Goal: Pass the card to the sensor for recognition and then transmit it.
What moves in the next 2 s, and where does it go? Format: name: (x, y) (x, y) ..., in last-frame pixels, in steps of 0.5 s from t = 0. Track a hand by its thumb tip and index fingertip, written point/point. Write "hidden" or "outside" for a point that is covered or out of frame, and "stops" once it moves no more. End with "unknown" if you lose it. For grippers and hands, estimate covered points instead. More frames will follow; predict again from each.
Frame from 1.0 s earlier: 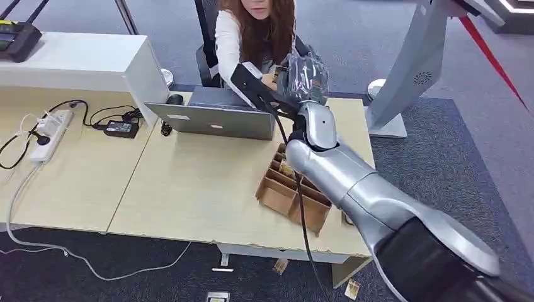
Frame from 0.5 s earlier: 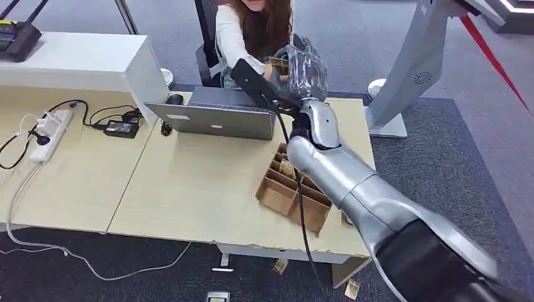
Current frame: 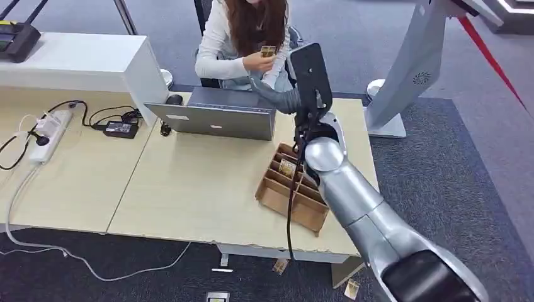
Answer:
small yellow card: (268, 52) (246, 79) (250, 86) stops
grey robot hand: (249, 78)/(291, 30) (329, 93)/(348, 84) (395, 101)/(414, 98) (394, 126)/(418, 117) (342, 149)/(375, 130)
human hand on the left: (274, 57)/(271, 62) (249, 75)/(249, 81) (251, 82)/(248, 89) stops

